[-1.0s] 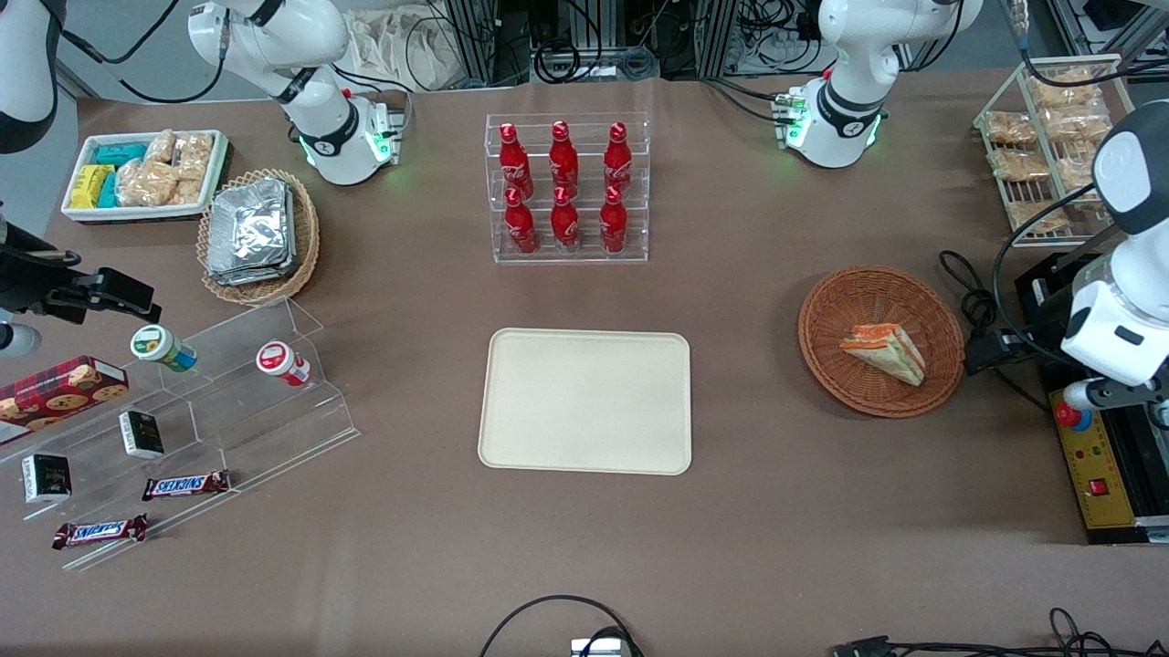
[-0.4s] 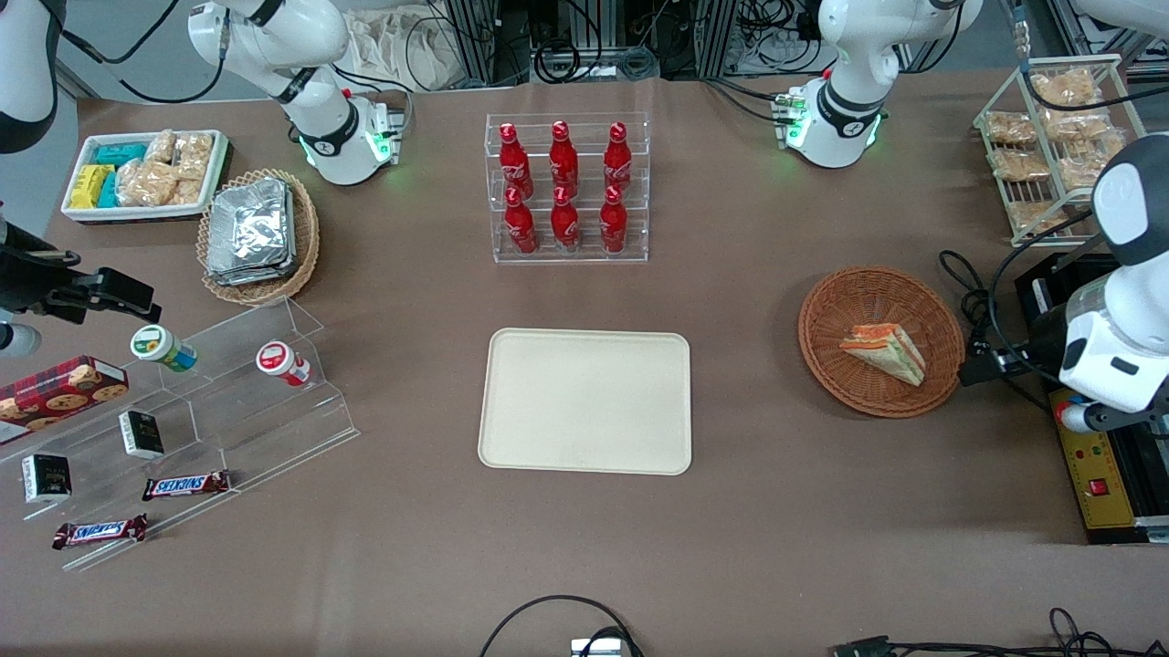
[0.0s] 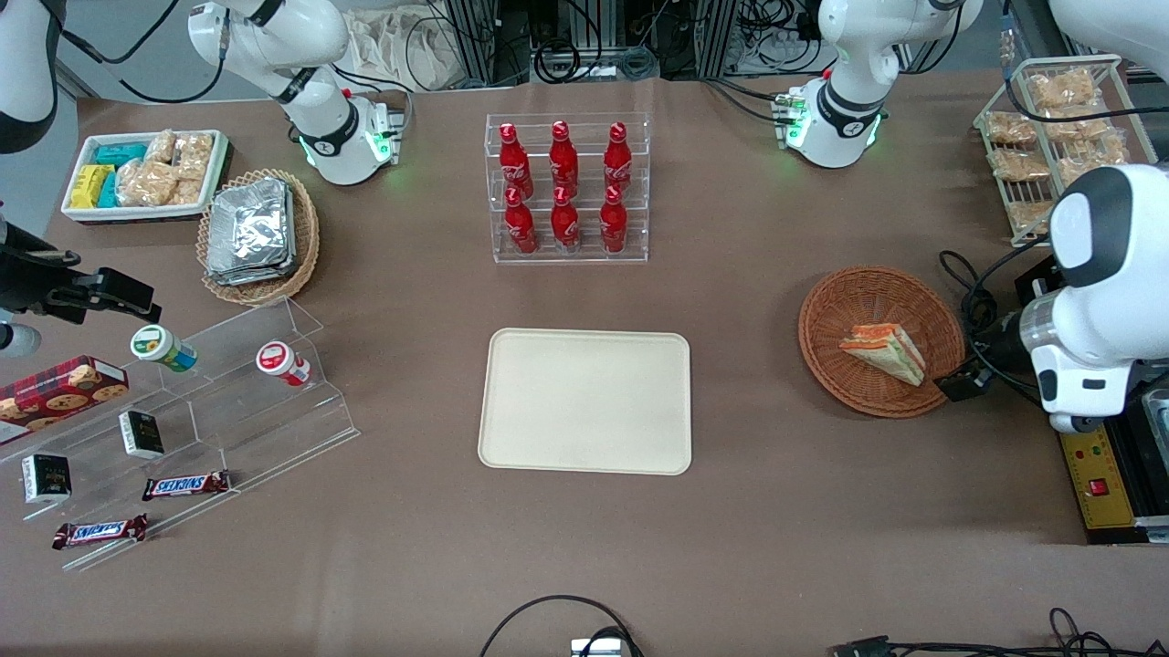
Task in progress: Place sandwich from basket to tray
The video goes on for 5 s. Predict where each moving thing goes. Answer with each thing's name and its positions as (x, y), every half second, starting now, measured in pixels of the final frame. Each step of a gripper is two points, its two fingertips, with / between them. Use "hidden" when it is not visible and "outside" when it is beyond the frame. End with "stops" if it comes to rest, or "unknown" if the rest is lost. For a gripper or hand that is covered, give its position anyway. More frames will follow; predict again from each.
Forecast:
wrapped triangular sandwich: (886, 350) (886, 350) (886, 350) (886, 349) (886, 347) (886, 345) (910, 345) (932, 351) (853, 368) (743, 378) hidden
gripper: (942, 383)/(984, 343) (911, 383)/(933, 335) (888, 361)/(908, 317) (883, 356)/(903, 313) (877, 357)/(895, 315) (877, 351)/(887, 325) (896, 347)/(902, 333) (935, 347)/(942, 337) (869, 364)/(880, 356) (715, 363)/(725, 361) (677, 384)/(687, 385)

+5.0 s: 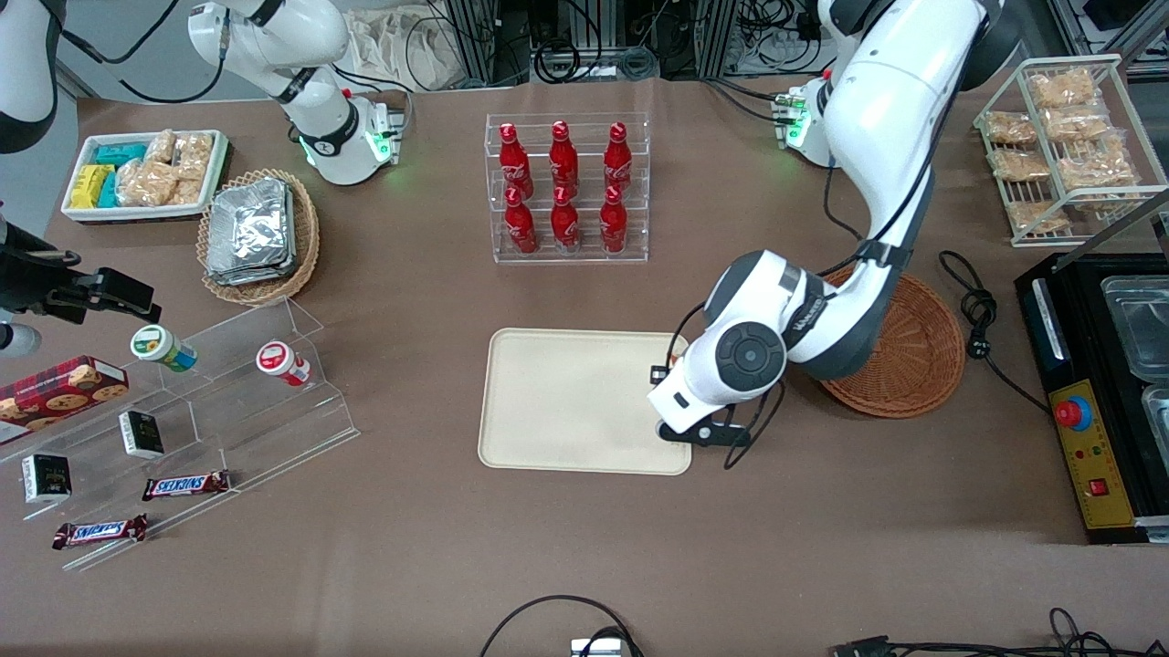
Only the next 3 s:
gripper: (679, 383)/(689, 384) (650, 387)/(659, 388) (642, 387)/(651, 387) (628, 391)/(664, 390) (630, 384)/(681, 384) (700, 353)/(754, 347) (795, 345)/(851, 328)

